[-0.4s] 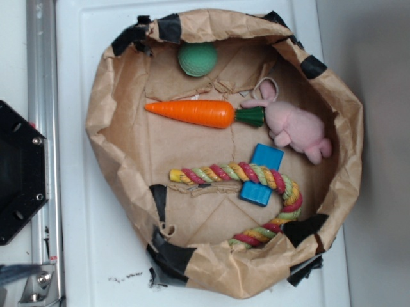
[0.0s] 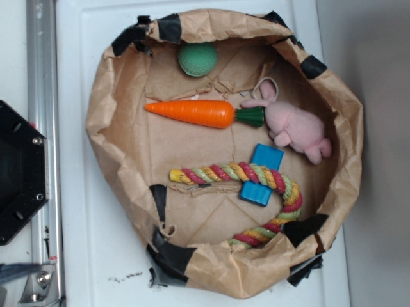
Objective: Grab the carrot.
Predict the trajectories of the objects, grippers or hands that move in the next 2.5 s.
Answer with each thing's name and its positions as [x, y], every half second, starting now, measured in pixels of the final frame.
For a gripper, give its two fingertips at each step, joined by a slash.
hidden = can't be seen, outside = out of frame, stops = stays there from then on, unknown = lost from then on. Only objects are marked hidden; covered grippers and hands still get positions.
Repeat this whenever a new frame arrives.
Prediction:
black robot gripper: outside [194, 67]/[189, 120] [212, 80]/[206, 133] [239, 80]/[232, 133] [248, 91]/[245, 115] [251, 84]/[249, 108]

